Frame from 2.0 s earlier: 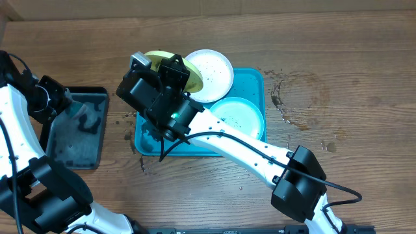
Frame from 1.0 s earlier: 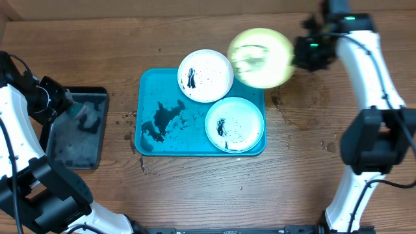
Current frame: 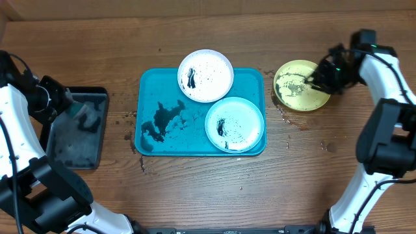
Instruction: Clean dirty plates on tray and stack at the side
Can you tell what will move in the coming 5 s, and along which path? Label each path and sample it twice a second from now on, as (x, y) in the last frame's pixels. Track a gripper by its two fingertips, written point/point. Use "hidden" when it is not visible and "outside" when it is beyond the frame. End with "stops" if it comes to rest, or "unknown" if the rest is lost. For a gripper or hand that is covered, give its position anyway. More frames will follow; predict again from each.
white plate: (205, 76) (205, 76) (205, 76) (200, 79) (186, 94) (173, 112) stops
green sponge: (76, 109) (96, 99) (107, 97) (111, 95) (128, 92) (144, 94) (148, 96) (163, 102) (171, 113) (166, 110) (167, 113)
robot's left gripper: (69, 101)/(70, 101) (91, 90)/(91, 90) (103, 88)/(103, 88) (106, 87)/(106, 87) (131, 81)/(131, 80) (140, 85)/(140, 85) (144, 87)/(144, 87) (161, 89)/(161, 89) (170, 110)/(170, 110) (144, 112)/(144, 112) (169, 105)/(169, 105)
robot's right gripper: (302, 84)/(309, 88) (237, 66)/(250, 67) (230, 79)/(242, 80) (230, 80)/(230, 80) (206, 95)/(206, 95) (194, 112)/(201, 111) (201, 105)/(204, 105) (201, 106)/(201, 106) stops

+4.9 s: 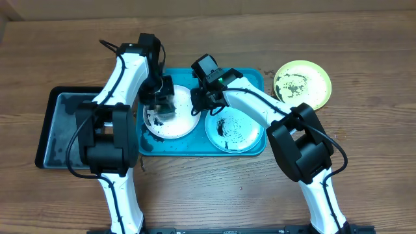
green sponge: (166, 109) (167, 122) (153, 120) (162, 119) (166, 118) (164, 122) (156, 123) (163, 112) (180, 111) (155, 113) (167, 120)
robot's left gripper: (162, 104)/(162, 104) (166, 118)/(166, 118) (140, 116)/(140, 116) (163, 110)/(170, 109) (163, 113)/(169, 112) (162, 115)/(163, 115) (142, 121)/(142, 121) (160, 106)/(160, 106) (176, 105)/(177, 105) (145, 108)/(145, 108) (158, 116)/(158, 116)

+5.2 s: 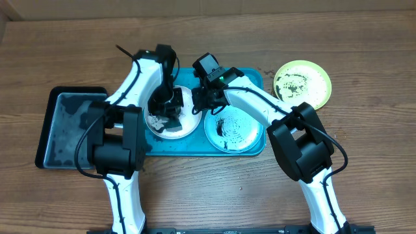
white plate: (173, 112) (172, 109) (177, 92) (176, 79) (162, 73) (176, 98) (259, 67) (293, 80) (303, 85) stops
green sponge: (172, 124) (144, 120) (108, 104) (82, 96) (73, 106) (72, 107) (73, 106) (76, 104) (77, 104) (80, 102) (82, 102)
robot's left gripper: (170, 118)/(170, 118) (138, 125)/(138, 125) (115, 87)/(115, 86) (81, 95)/(81, 95) (60, 103)/(60, 103) (61, 102)/(62, 102) (65, 101)/(65, 101) (67, 98)/(67, 98) (67, 98)/(67, 97) (71, 96)/(71, 96) (73, 95)/(73, 95)
robot's right gripper: (201, 107)/(201, 107) (196, 107)/(196, 107) (204, 88)/(204, 88) (191, 70)/(191, 70) (171, 59)/(171, 59) (189, 77)/(189, 77) (286, 64)/(286, 64) (335, 87)/(335, 87) (321, 91)/(336, 98) (257, 101)/(271, 101) (256, 121)/(267, 120)

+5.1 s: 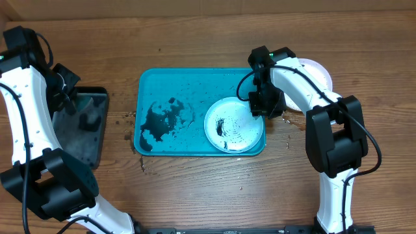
light blue plate: (234, 125) (233, 125) (231, 124) (223, 121) (209, 109) (198, 108) (195, 110) stops
green sponge: (82, 102) (82, 102) (82, 102) (92, 100) (140, 92) (177, 103) (192, 113) (191, 111) (189, 110) (192, 120) (183, 114)
robot's left gripper: (73, 95)/(73, 95) (73, 95)/(73, 95) (73, 95)/(73, 95) (79, 92)/(79, 91) (129, 80)/(129, 80) (177, 90)/(178, 90) (192, 107)/(192, 107) (170, 104)/(170, 104) (182, 106)/(182, 106) (189, 115)/(189, 115) (159, 110)/(159, 110)
robot's right gripper: (257, 121)/(268, 121) (259, 125)/(265, 125) (259, 126)/(262, 126) (246, 117)/(249, 117) (235, 112)/(235, 112) (222, 110)/(222, 110) (221, 109)/(221, 109) (221, 109)/(221, 109) (222, 110)/(222, 110) (222, 110)/(222, 110) (218, 110)/(218, 110)

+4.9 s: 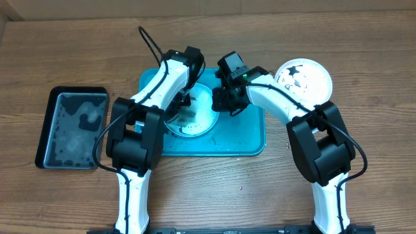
light blue plate: (191, 109) (194, 110) (194, 111) (194, 108) (193, 95) (182, 83) (187, 75) (231, 71) (274, 67) (296, 73) (304, 84)
green sponge: (181, 115) (188, 111) (189, 113) (159, 106) (96, 90) (70, 111) (70, 111) (71, 109) (73, 107) (76, 106) (79, 104)
robot's left gripper: (161, 110)/(161, 110) (193, 103)/(193, 103) (186, 106)/(186, 106) (157, 94)/(157, 94) (80, 85)/(80, 85) (60, 106)/(60, 106) (61, 105)/(61, 105) (61, 105)/(61, 105) (64, 102)/(64, 102) (68, 100)/(68, 100) (69, 96)/(69, 96)
robot's right gripper: (218, 110)/(218, 110) (221, 110)/(221, 110) (222, 110)/(222, 110) (222, 110)/(222, 110) (221, 85)/(221, 85) (195, 68)/(195, 68) (193, 62)/(193, 62) (211, 61)/(211, 61) (280, 67)/(280, 67) (342, 86)/(342, 86) (318, 87)/(340, 99)

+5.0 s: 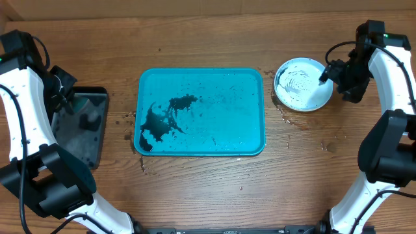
green sponge: (79, 104) (86, 115) (77, 124) (68, 132) hidden hidden hidden hidden hidden hidden hidden
robot's left gripper: (69, 96)/(69, 96) (71, 109)/(71, 109) (54, 133)/(70, 106) (50, 119)/(67, 90) (57, 102)/(86, 79) (69, 124)/(97, 102) (74, 126)/(99, 104) (81, 131)/(103, 108) (87, 138)/(108, 115) stops
robot's right gripper: (318, 87)/(340, 99) (269, 80)/(292, 90) (257, 81)/(281, 90) (264, 68)/(292, 74) (254, 93)/(292, 85) (266, 87)/(306, 77) (266, 88)/(306, 77) (266, 95)/(305, 84) (287, 78)/(326, 75) (295, 115)/(331, 109) (292, 131)/(327, 122)

